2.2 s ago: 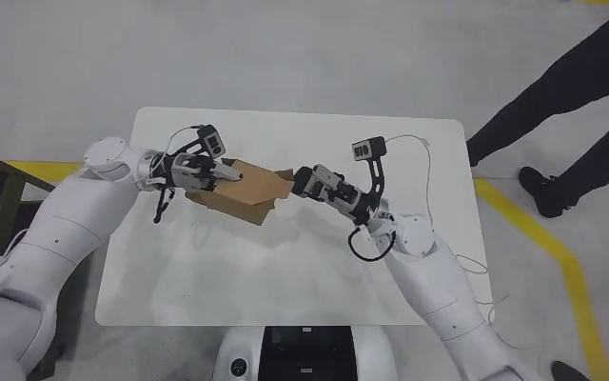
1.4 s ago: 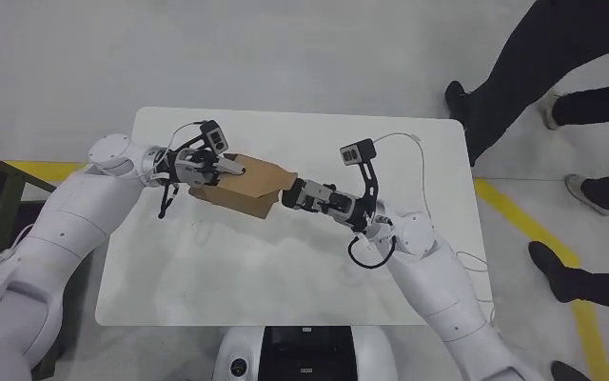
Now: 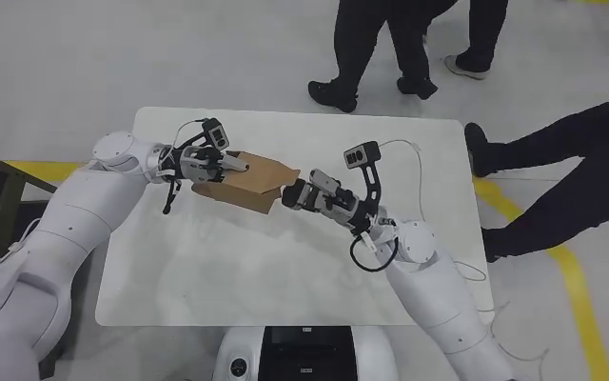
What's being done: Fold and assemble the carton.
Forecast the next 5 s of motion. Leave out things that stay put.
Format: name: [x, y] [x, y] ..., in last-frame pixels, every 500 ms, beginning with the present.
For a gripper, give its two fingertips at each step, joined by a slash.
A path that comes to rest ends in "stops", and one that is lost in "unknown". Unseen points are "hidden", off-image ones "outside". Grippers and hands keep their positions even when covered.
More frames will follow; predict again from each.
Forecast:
brown cardboard carton: [245, 182] [245, 182] [244, 182] [243, 183] [244, 184] [243, 185] [239, 186] [238, 189] [237, 194] [236, 207] [238, 206]
robot's left gripper: [250, 169]/[250, 168] [250, 167]/[250, 167] [249, 168]/[248, 168] [249, 170]/[249, 169] [250, 172]/[250, 171] [247, 168]/[247, 168] [246, 172]/[246, 171] [245, 174]/[245, 173] [248, 177]/[248, 176] [248, 193]/[248, 193] [250, 192]/[250, 191]
robot's right gripper: [316, 175]/[283, 188] [311, 172]/[283, 181] [314, 166]/[282, 182] [311, 166]/[275, 189] [299, 171]/[266, 194] [313, 174]/[279, 190] [314, 204]/[303, 180] [315, 208]/[309, 176] [313, 207]/[314, 170] [302, 202]/[324, 151] [292, 210]/[316, 158]

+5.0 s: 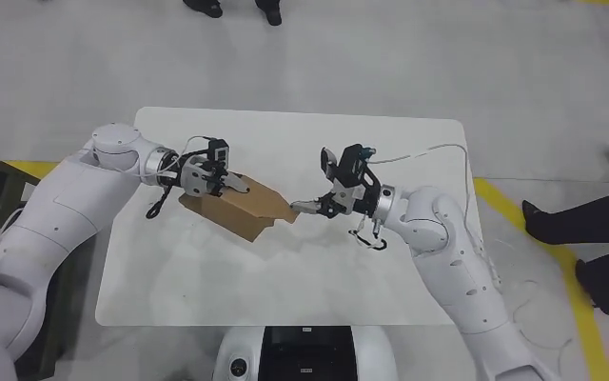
brown cardboard carton: [238, 206] [232, 198] [228, 195] [234, 199] [237, 201] [239, 201] [239, 203] [239, 203] [240, 199] [241, 192] [243, 185]
robot's left gripper: [250, 192]/[250, 191] [251, 187]/[251, 186] [250, 183]/[250, 183] [251, 184]/[250, 183] [252, 184]/[252, 184] [253, 183]/[253, 182] [253, 184]/[253, 183] [254, 185]/[254, 184] [250, 182]/[250, 182] [243, 183]/[243, 182] [265, 180]/[265, 180]
robot's right gripper: [292, 210]/[316, 158] [284, 215]/[309, 162] [277, 218]/[302, 164] [271, 218]/[297, 164] [268, 220]/[295, 162] [265, 215]/[295, 156] [263, 213]/[295, 153] [262, 213]/[295, 154] [267, 211]/[301, 152] [274, 218]/[305, 160] [279, 229]/[306, 173]

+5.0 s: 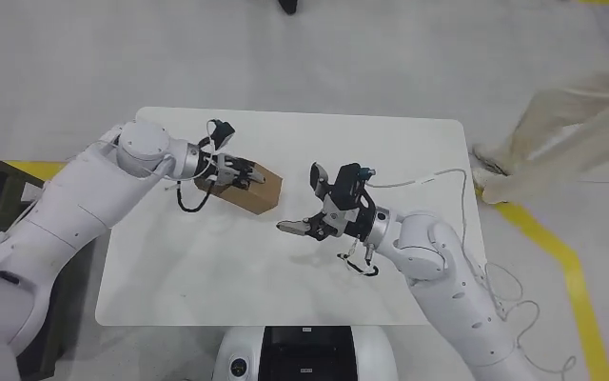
brown cardboard carton: [243, 185] [249, 191] [255, 198] [269, 208] stops
robot's left gripper: [265, 180]/[265, 180] [275, 193]/[276, 192] [268, 198]/[303, 186] [272, 186]/[300, 165] [244, 170]/[252, 137] [211, 159]/[199, 120] stops
robot's right gripper: [279, 229]/[306, 173] [302, 229]/[326, 176] [308, 225]/[333, 175] [308, 226]/[334, 176] [277, 241]/[302, 188] [257, 245]/[282, 193] [249, 243]/[273, 192] [242, 226]/[268, 178] [240, 211]/[271, 169] [248, 206]/[277, 174] [260, 200]/[271, 188]

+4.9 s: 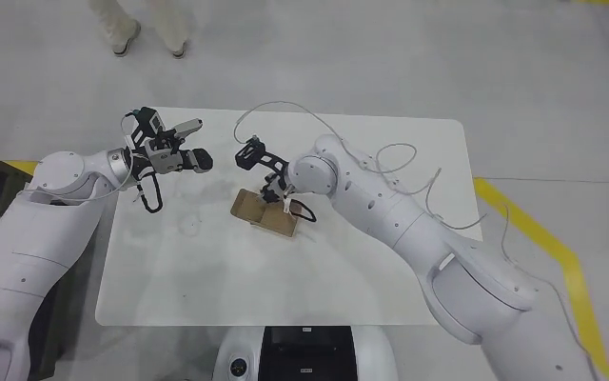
brown cardboard carton: [268, 212] [259, 199] [250, 186] [266, 198] [282, 210] [278, 210] [262, 214] [254, 216] [254, 216] [257, 218] [261, 221]
robot's right gripper: [257, 202]/[272, 185] [264, 185]/[264, 185] [259, 166]/[260, 166] [288, 189]/[297, 187] [273, 202]/[312, 188] [270, 232]/[301, 219] [240, 258]/[265, 241] [244, 237]/[272, 215] [233, 214]/[260, 190] [243, 215]/[272, 197] [252, 250]/[279, 230]

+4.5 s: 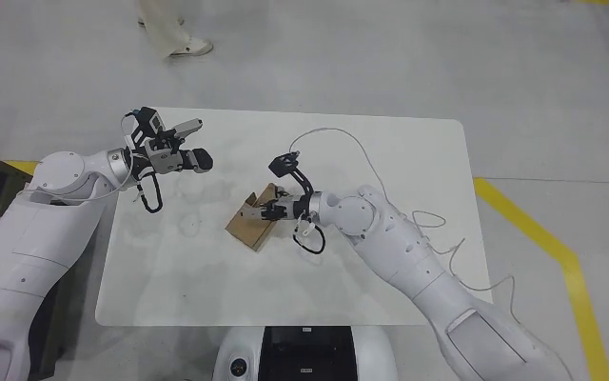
brown cardboard carton: [257, 218] [261, 221] [264, 222] [264, 222] [264, 222] [264, 222] [264, 220] [259, 209] [268, 200] [276, 194] [283, 188]
robot's left gripper: [211, 159]/[199, 120] [211, 160]/[199, 120] [211, 160]/[199, 120] [211, 160]/[199, 120] [211, 159]/[199, 120] [211, 160]/[199, 120] [211, 160]/[199, 120] [211, 159]/[199, 120] [211, 160]/[199, 120] [211, 160]/[199, 120] [209, 150]/[207, 140]
robot's right gripper: [243, 215]/[272, 197] [252, 250]/[279, 230] [254, 229]/[278, 187] [260, 215]/[278, 163] [273, 215]/[288, 164] [269, 224]/[276, 184] [263, 212]/[264, 198] [261, 195]/[261, 194] [271, 179]/[271, 179] [282, 178]/[283, 178] [293, 167]/[293, 167]

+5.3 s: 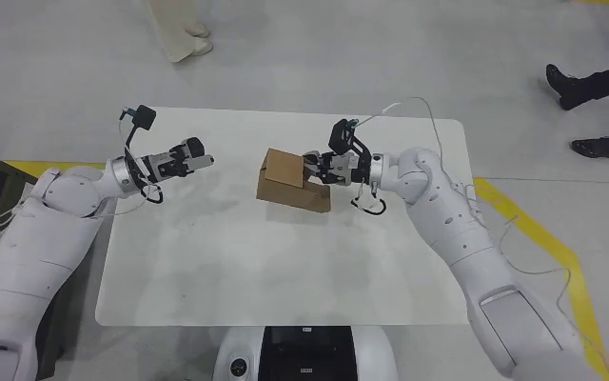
brown cardboard carton: [291, 182] [290, 183] [290, 184] [286, 188] [284, 195] [283, 197] [284, 192] stops
robot's left gripper: [202, 147]/[212, 161] [201, 145]/[216, 170] [210, 163]/[226, 201] [240, 169]/[249, 217] [249, 175]/[256, 225] [252, 179]/[257, 230] [247, 173]/[253, 221] [250, 175]/[256, 224] [259, 175]/[264, 229] [262, 173]/[266, 226] [265, 179]/[268, 220]
robot's right gripper: [300, 166]/[300, 166] [300, 165]/[301, 165] [298, 167]/[298, 167] [291, 171]/[292, 171] [288, 176]/[288, 176] [288, 181]/[288, 180] [292, 175]/[292, 174] stops

